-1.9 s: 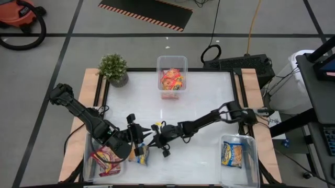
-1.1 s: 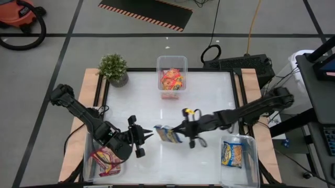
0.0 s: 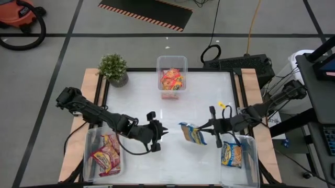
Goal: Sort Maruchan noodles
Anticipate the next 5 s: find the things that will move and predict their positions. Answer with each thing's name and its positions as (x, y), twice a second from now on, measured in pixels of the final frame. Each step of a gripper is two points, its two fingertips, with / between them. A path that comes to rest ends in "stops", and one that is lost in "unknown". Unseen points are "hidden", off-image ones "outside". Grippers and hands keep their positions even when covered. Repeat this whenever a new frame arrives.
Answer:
blue Maruchan noodle packet: (193, 134) (204, 136) (215, 139) (225, 147) (232, 154) (233, 155) stops
robot's left gripper: (168, 129)/(168, 132) (164, 129)/(164, 132) (163, 131)/(163, 134) (163, 132)/(163, 134) (163, 132)/(163, 134) (164, 132)/(165, 135) (165, 132)/(165, 135) (168, 134)/(168, 137) (170, 134)/(170, 137) (165, 129)/(165, 131) (163, 122)/(163, 124)
robot's right gripper: (197, 130)/(197, 130) (204, 131)/(204, 131) (221, 134)/(221, 134) (236, 142)/(236, 142) (237, 151)/(237, 151) (239, 154)/(239, 154) (248, 147)/(250, 142) (248, 149)/(248, 147) (245, 153)/(245, 153) (226, 138)/(226, 138) (218, 123)/(218, 123)

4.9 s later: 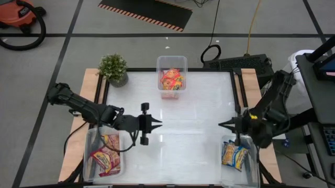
robot's left gripper: (162, 122)/(162, 124) (161, 112)/(161, 115) (150, 110)/(150, 112) (143, 110)/(143, 112) (142, 110)/(142, 112) (139, 107)/(139, 109) stops
robot's right gripper: (220, 124)/(220, 124) (216, 120)/(216, 120) (215, 121)/(215, 121) (211, 123)/(211, 123) (209, 121)/(209, 121) (210, 122)/(210, 122) (211, 121)/(211, 121) (212, 119)/(212, 119) (212, 116)/(212, 116) (212, 117)/(212, 117) (209, 113)/(209, 113)

